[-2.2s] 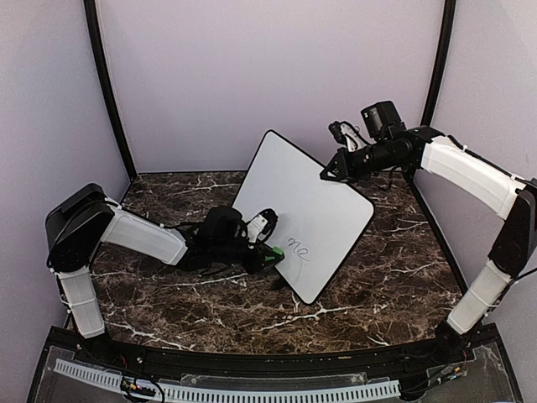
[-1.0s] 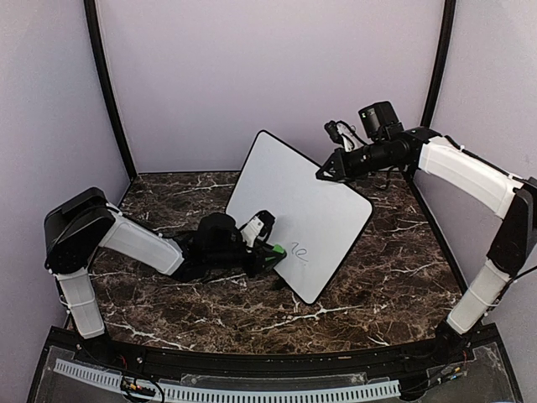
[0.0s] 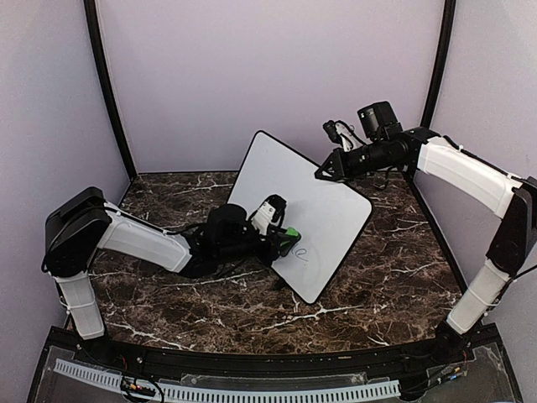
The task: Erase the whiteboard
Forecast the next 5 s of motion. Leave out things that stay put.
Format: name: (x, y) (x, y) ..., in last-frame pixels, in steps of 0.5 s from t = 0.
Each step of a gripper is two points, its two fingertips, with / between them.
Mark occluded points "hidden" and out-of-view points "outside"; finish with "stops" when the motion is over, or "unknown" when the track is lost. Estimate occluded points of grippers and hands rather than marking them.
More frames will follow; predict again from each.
green eraser: (289, 238) (278, 263) (294, 239) (279, 265) (296, 252) (288, 262) (289, 264) (291, 266) (292, 268) (300, 256) (296, 265)
robot's left gripper: (287, 233)/(293, 238) (278, 260)/(283, 265) (294, 232)/(299, 237) (278, 261)/(283, 266) (296, 246)/(301, 251) (287, 257)/(292, 263) (292, 256)/(297, 262) (298, 244)/(303, 249) (293, 264)/(298, 269) (306, 240)/(312, 246) (293, 267)/(298, 273)

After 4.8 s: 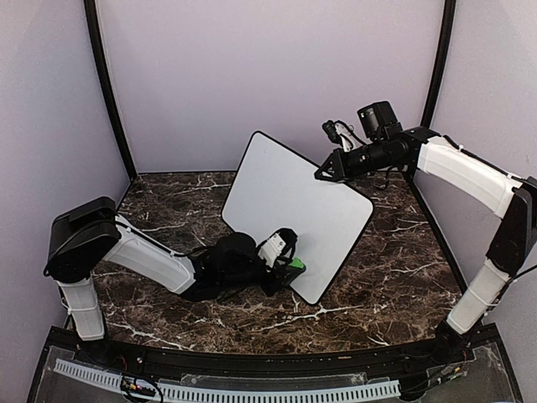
black-framed whiteboard: (294, 214) (294, 214) (294, 214) (294, 214) (294, 214) (294, 214) (294, 214) (294, 214) (296, 215) (300, 219) (302, 222)
green eraser: (294, 268) (301, 259) (299, 255) (264, 251) (228, 241) (206, 241) (194, 247) (194, 248) hidden hidden hidden
robot's left gripper: (293, 263)/(298, 269) (296, 263)/(302, 269) (302, 244)/(308, 250) (258, 240)/(265, 244) (219, 230)/(229, 231) (193, 238)/(213, 233) (185, 243)/(210, 231) (177, 237)/(203, 226) (211, 235)/(235, 239) (236, 245)/(254, 254) (244, 248)/(257, 256)
robot's right gripper: (316, 177)/(317, 177) (315, 177)/(316, 177) (315, 177)/(316, 177) (315, 177)/(316, 177) (315, 177)/(316, 177) (315, 177)/(316, 177) (315, 177)/(316, 177) (315, 177)/(316, 177) (314, 178)/(321, 178) (316, 183)/(329, 181) (324, 183)/(339, 183)

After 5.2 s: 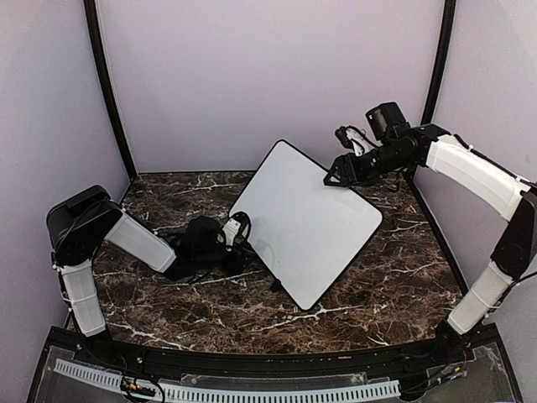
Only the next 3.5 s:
black-framed whiteboard: (302, 222) (302, 221) (304, 211) (312, 190) (323, 180) stops
robot's left gripper: (244, 249)/(256, 256) (247, 250)/(253, 254) (256, 252)/(258, 254) (282, 235)/(285, 235) (301, 229)/(304, 230) (300, 236)/(321, 238) (263, 238)/(293, 242) (175, 197)/(206, 195)
robot's right gripper: (326, 181)/(342, 181) (332, 174)/(349, 173) (337, 170)/(356, 170) (358, 173)/(380, 173) (367, 176)/(390, 178) (363, 182)/(393, 185) (364, 181)/(394, 183) (373, 186)/(402, 187)

